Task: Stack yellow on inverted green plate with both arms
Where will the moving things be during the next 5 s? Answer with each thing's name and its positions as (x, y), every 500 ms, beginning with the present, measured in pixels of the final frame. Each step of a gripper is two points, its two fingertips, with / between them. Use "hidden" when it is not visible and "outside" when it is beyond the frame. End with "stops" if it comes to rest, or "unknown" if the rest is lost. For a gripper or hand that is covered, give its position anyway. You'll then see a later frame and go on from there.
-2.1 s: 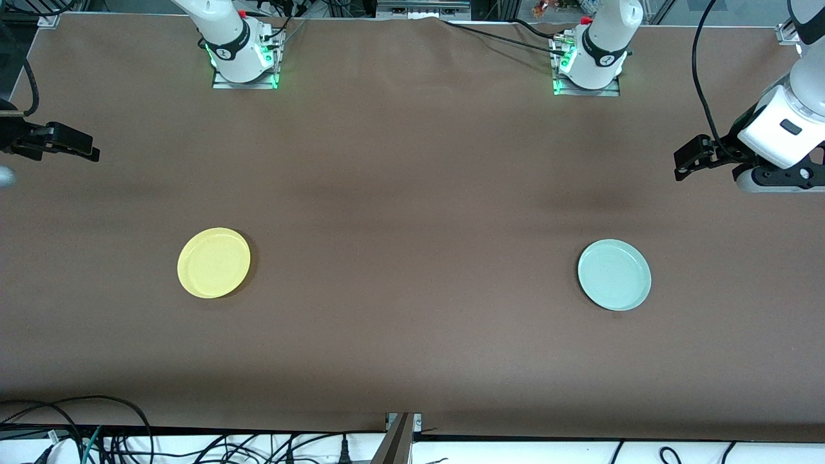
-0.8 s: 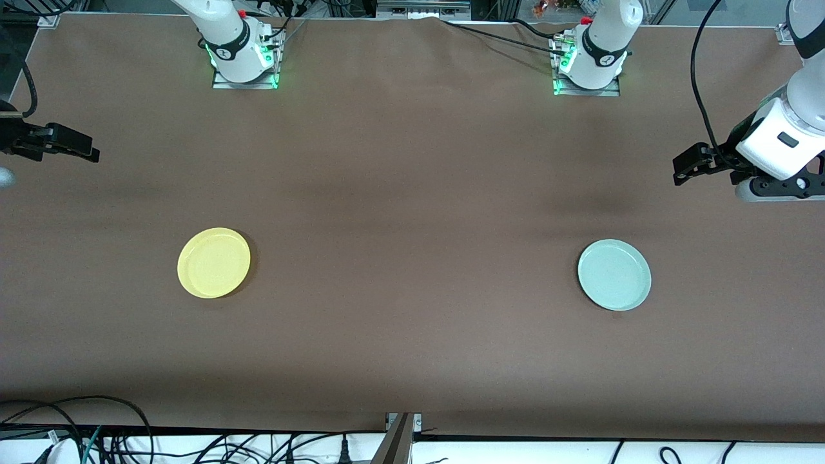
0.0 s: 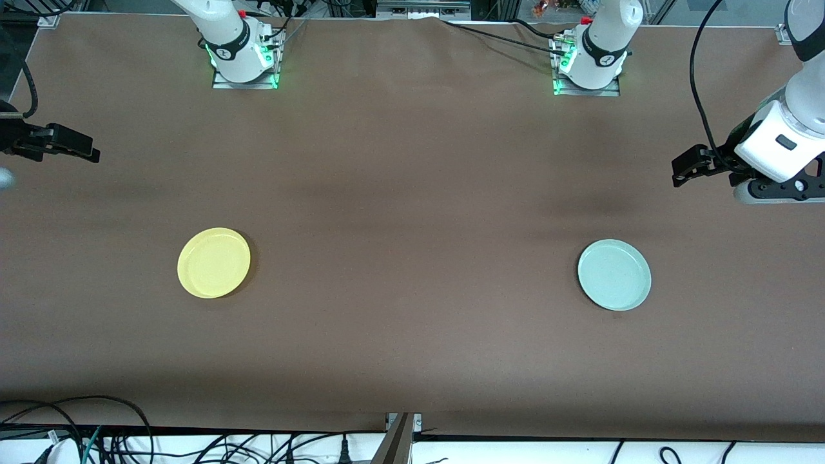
robot's left gripper: (676, 181)/(728, 180) (675, 181)/(727, 180) (674, 181)/(727, 180) (673, 181)/(725, 180) (669, 178)/(721, 177) (668, 177)/(719, 175) (668, 177)/(719, 175) (666, 180)/(718, 178) (673, 181)/(726, 179) (663, 220)/(708, 218) (642, 272)/(680, 272)

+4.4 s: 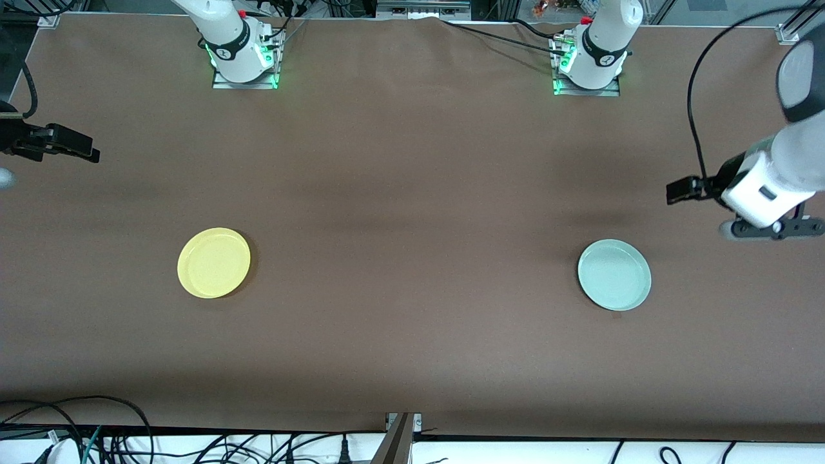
robot's left gripper: (669, 200)/(717, 199) (647, 265)/(686, 264) (642, 268)/(679, 271) (642, 272)/(678, 276) (646, 273)/(670, 276) (646, 273)/(668, 276) (645, 273)/(664, 276) (643, 273)/(659, 275) stops
robot's right gripper: (43, 156)/(95, 157) (43, 156)/(95, 157) (43, 156)/(95, 158) (43, 156)/(95, 158) (43, 156)/(95, 158) (43, 156)/(95, 158) (43, 156)/(95, 158) (43, 156)/(95, 158) (43, 156)/(95, 158) (44, 157)/(96, 159) (56, 177)/(104, 181)

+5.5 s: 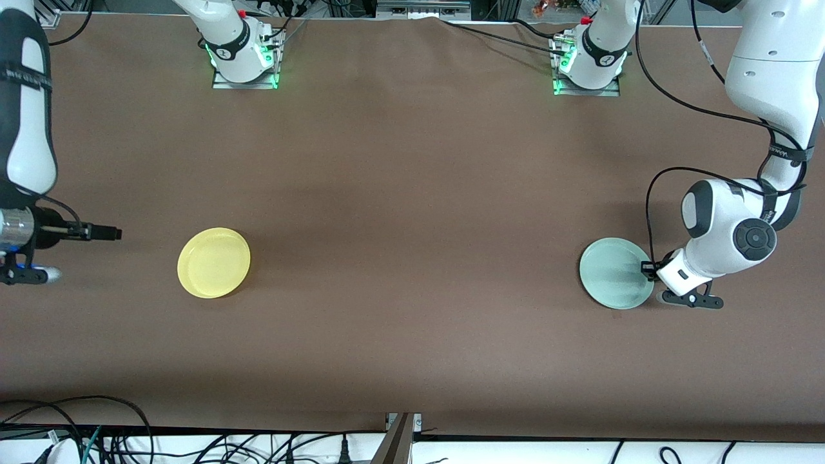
pale green plate: (616, 273) (610, 278) (558, 276) (502, 267) (468, 263) (451, 256) (437, 247) (431, 238) (419, 225) (407, 217) (380, 204)
robot's left gripper: (650, 278)/(651, 278) (652, 283)/(654, 283) (600, 276)/(602, 277) (528, 263)/(529, 263) (477, 253)/(477, 253) (459, 245)/(460, 245) (446, 232)/(447, 231) (435, 221)/(440, 218) (415, 211)/(433, 200) (403, 201)/(425, 190) (357, 191)/(388, 185)
robot's right gripper: (78, 232)/(118, 235) (115, 260)/(151, 263) (144, 272)/(175, 274) (164, 270)/(191, 270) (166, 268)/(191, 267) (175, 268)/(190, 267) (181, 268)/(190, 267) (186, 267)/(186, 267) (186, 267)/(186, 267) (184, 268)/(185, 268) (174, 273)/(174, 273)

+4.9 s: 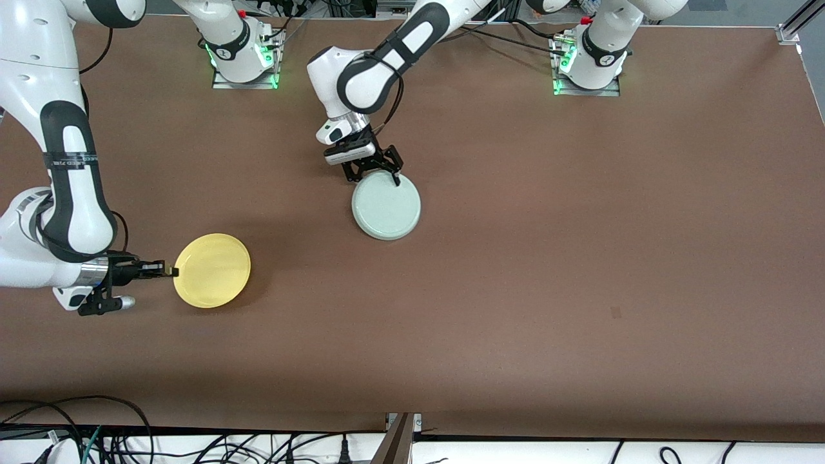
yellow plate: (211, 271) (204, 262) (202, 262) (201, 263) (202, 263) (202, 264) (212, 262) (242, 263) (303, 269) (365, 268) (398, 264)
pale green plate: (385, 205) (363, 201) (378, 236) (394, 272) (399, 274) stops
robot's left gripper: (367, 191)/(397, 184) (334, 191)/(366, 187) (338, 214)/(372, 212) (363, 256)/(398, 257) (365, 259)/(399, 263) (370, 227)/(404, 230) (364, 222)/(399, 224) (434, 251)/(474, 243) (527, 246)/(572, 237) (593, 230)/(641, 222) (646, 189)/(700, 185)
robot's right gripper: (176, 272)/(177, 272) (167, 267)/(167, 267) (164, 266)/(165, 266) (163, 267)/(164, 267) (164, 267)/(164, 267) (165, 267)/(166, 267) (169, 264)/(169, 264) (201, 264)/(201, 264) (259, 267)/(259, 267) (331, 260)/(332, 260) (369, 254)/(369, 254)

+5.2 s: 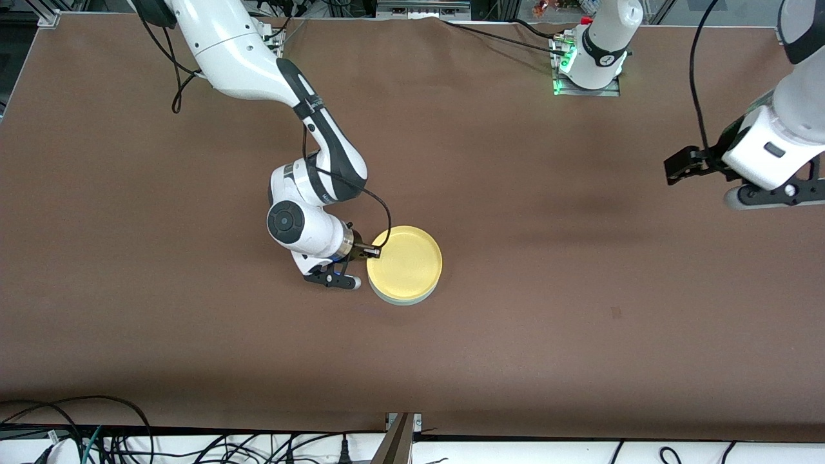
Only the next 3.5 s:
robot's left gripper: (669, 179)/(722, 175) (679, 167)/(731, 163) (687, 170)/(739, 166) (688, 170)/(741, 166) (686, 170)/(738, 166) stops
robot's right gripper: (369, 254)/(370, 254) (368, 255)/(369, 255) (329, 267)/(355, 271) (238, 267)/(275, 267) (142, 236)/(189, 233) (55, 181)/(107, 180) (36, 141)/(89, 141) (43, 147)/(96, 147)

